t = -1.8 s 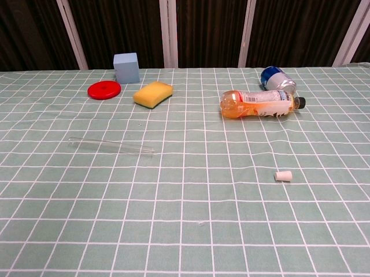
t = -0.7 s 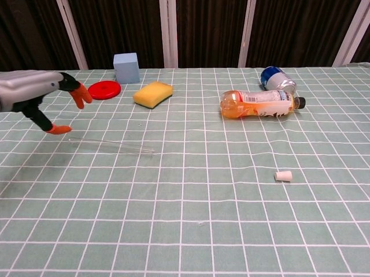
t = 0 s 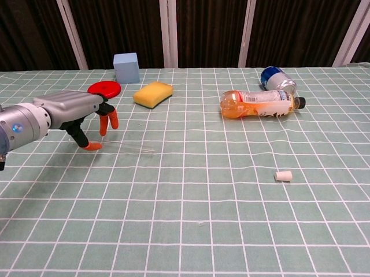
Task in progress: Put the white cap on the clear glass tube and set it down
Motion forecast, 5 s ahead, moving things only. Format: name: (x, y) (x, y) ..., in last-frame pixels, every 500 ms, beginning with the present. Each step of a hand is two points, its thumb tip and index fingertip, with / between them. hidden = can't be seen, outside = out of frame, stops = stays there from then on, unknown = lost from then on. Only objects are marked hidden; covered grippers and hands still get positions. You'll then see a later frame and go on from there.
clear glass tube: (112, 146) (112, 146) (111, 148) (115, 140) (126, 116) (121, 80) (111, 60) (105, 56) (99, 55) (94, 56) (93, 59)
left robot hand: (101, 146)/(103, 134) (101, 151)/(102, 142) (97, 153)/(97, 144) (102, 147)/(98, 143) (112, 125)/(108, 122) (104, 91)/(102, 87) (93, 71)/(91, 68) (87, 68)/(84, 65) (83, 68)/(79, 65) (79, 68)/(76, 66) (79, 70)/(75, 68)
right robot hand: outside outside outside outside outside (364, 149)/(350, 126) (341, 163)/(330, 145) (312, 177)/(305, 161) (297, 179)/(293, 166) (291, 180)/(290, 170) (287, 182)/(286, 172)

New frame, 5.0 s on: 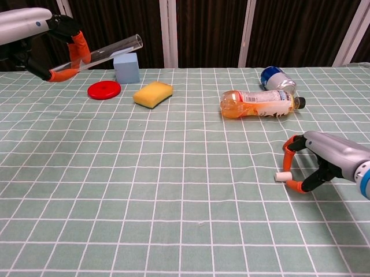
clear glass tube: (93, 59) (95, 63) (133, 77) (165, 88) (169, 94) (171, 96) (177, 100) (180, 101) (181, 101) stops
white cap: (283, 177) (283, 174) (290, 113) (290, 62) (262, 55) (246, 61) (237, 66) (236, 70) (234, 70) (231, 73) (228, 75)
left robot hand: (79, 70)/(75, 68) (80, 76)/(77, 73) (120, 91)/(117, 88) (154, 104)/(150, 101) (157, 107)/(154, 105) (159, 110)/(156, 108) (164, 114)/(161, 111) (168, 115)/(164, 113) (168, 115)/(164, 113) (169, 116)/(165, 114) (171, 117)/(167, 115)
right robot hand: (287, 182)/(286, 172) (286, 179)/(287, 169) (293, 119)/(293, 108) (293, 69)/(293, 56) (266, 61)/(264, 48) (251, 67)/(249, 54) (242, 72)/(239, 59) (241, 75)/(238, 62) (239, 76)/(236, 63) (236, 78)/(234, 65) (233, 81)/(231, 68)

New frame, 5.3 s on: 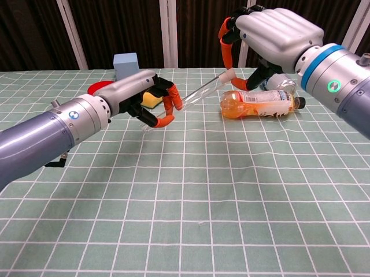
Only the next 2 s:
clear glass tube: (184, 103) (182, 102) (164, 102) (143, 134) (132, 150)
white cap: (227, 76) (225, 76) (206, 83) (188, 130) (176, 158)
left robot hand: (173, 117)/(169, 115) (171, 116)/(167, 114) (150, 113)/(146, 110) (130, 140)/(126, 137) (114, 148)/(122, 132)
right robot hand: (232, 81)/(229, 69) (237, 79)/(231, 59) (260, 72)/(242, 11) (276, 63)/(261, 1) (286, 72)/(271, 9)

